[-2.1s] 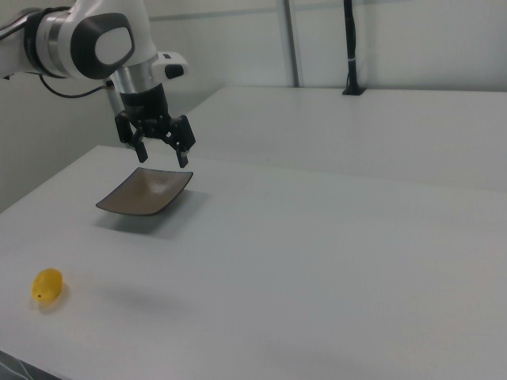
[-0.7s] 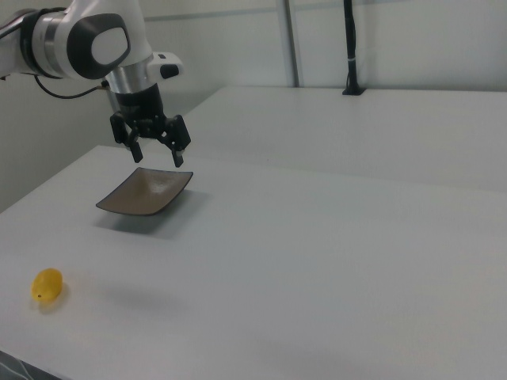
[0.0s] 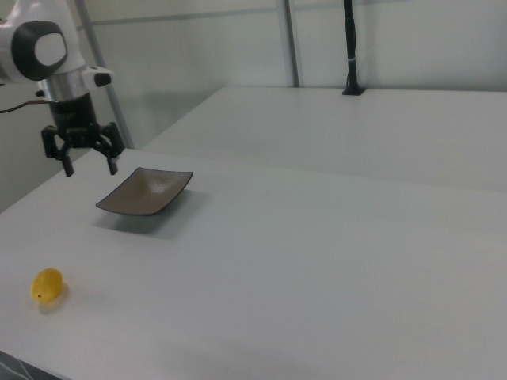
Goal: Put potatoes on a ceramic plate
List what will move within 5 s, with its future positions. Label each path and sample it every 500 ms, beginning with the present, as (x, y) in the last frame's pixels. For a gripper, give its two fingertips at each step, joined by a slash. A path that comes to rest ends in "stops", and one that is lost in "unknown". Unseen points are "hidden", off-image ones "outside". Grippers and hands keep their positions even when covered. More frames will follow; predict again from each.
yellow potato: (47, 285) (47, 285) (47, 285) (47, 285) (47, 285) (47, 285) (47, 282) (48, 276) (48, 270) (64, 222) (86, 176)
gripper: (116, 173)/(76, 175) (55, 199)/(14, 200) (38, 232)/outside (45, 258)/(5, 261) (48, 268)/(9, 270) (57, 277)/(20, 280) (63, 283)/(26, 287) (63, 293)/(35, 297) (60, 289)/(37, 292) (82, 237)/(60, 239) (100, 184)/(78, 185)

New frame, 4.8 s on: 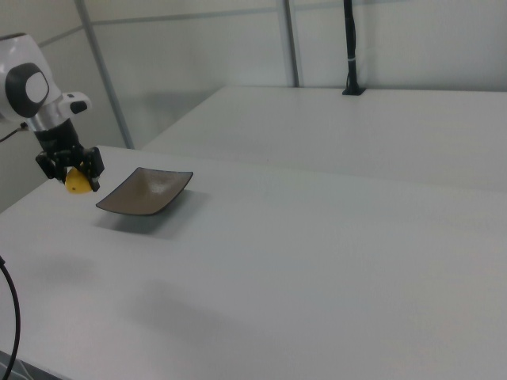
yellow potato: (79, 180) (101, 168) (124, 166) (138, 174) (141, 184) (144, 193) stops
gripper: (96, 192)/(75, 193) (114, 178)/(93, 178) (140, 172)/(121, 170) (154, 182)/(137, 179) (158, 191)/(139, 187) (161, 189)/(134, 184) (168, 168)/(140, 164) (165, 147)/(137, 141) (165, 149)/(138, 139) (178, 153)/(144, 147) (188, 151)/(150, 148)

